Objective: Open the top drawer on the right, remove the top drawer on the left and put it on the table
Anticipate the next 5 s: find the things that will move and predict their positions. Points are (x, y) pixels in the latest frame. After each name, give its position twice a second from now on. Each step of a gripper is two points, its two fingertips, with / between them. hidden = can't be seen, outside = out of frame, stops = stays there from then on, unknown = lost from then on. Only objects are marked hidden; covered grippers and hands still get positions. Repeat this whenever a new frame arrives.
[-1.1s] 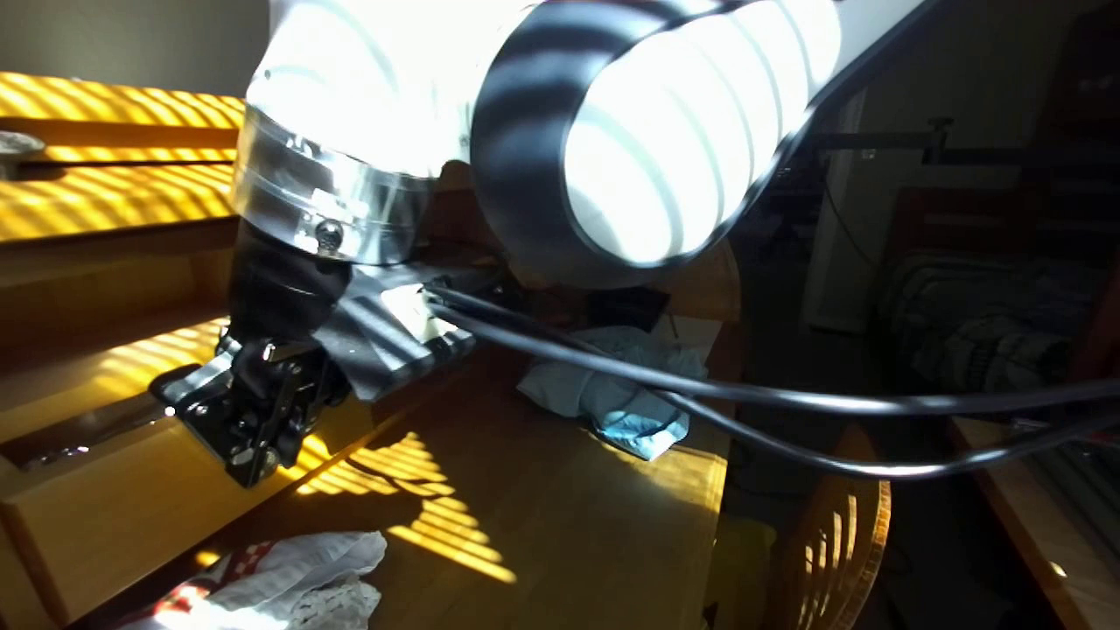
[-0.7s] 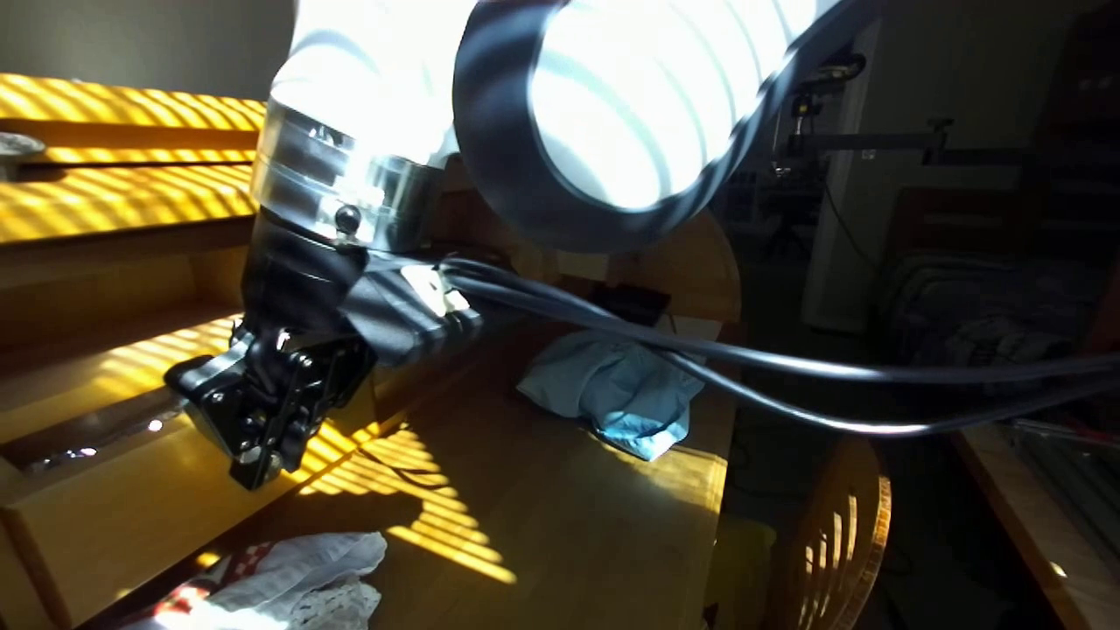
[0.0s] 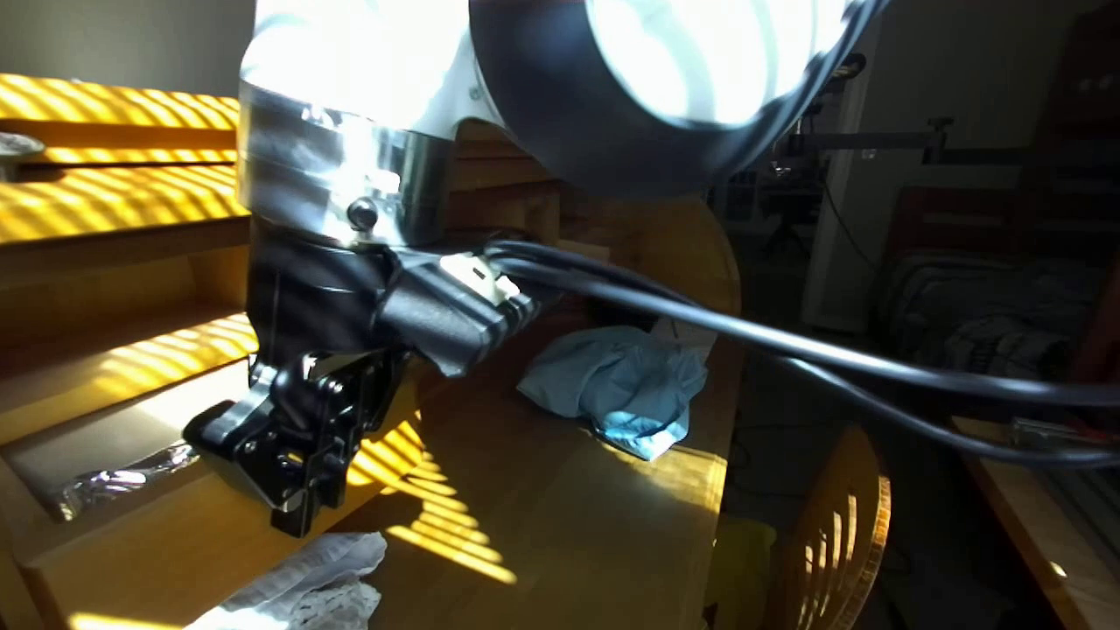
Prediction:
small wooden drawer: (203, 490) (233, 514) (247, 523) (246, 520) (245, 515) (244, 511) (241, 504) (240, 495) (263, 492) (321, 496) (402, 449)
gripper: (322, 498)/(294, 522) (349, 541)/(322, 571) (358, 548)/(332, 579) (358, 544)/(332, 575) (356, 537)/(329, 568) (352, 515)/(325, 544) (338, 481)/(309, 507) (336, 471)/(307, 496) (334, 451)/(303, 475) (362, 410)/(333, 431) (447, 388)/(427, 405)

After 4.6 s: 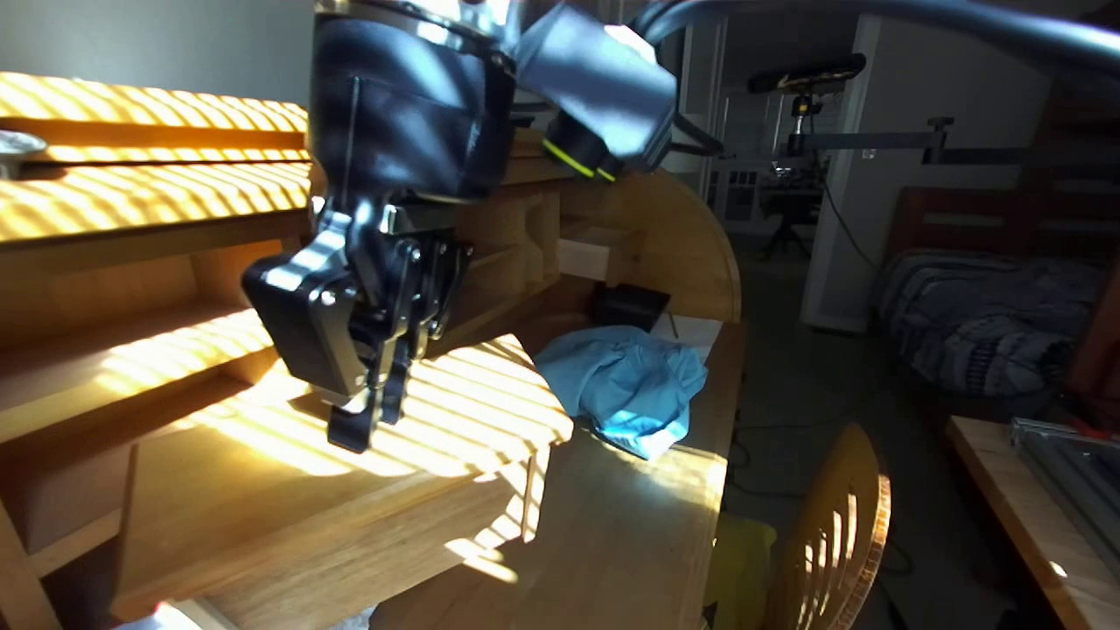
small wooden drawer: (333, 497) (419, 437) (506, 378) (557, 342) (528, 361) (472, 397) (414, 439) (400, 477) (407, 491) (415, 504) (415, 503)
gripper: (376, 414)/(349, 435) (464, 371)/(445, 387) (546, 334)/(532, 348) (554, 305)/(541, 320) (532, 343)/(520, 361) (479, 380)/(467, 398) (438, 429)/(427, 450) (426, 473)/(416, 496) (435, 538)/(423, 563) (443, 554)/(415, 599) (523, 396)/(458, 467)

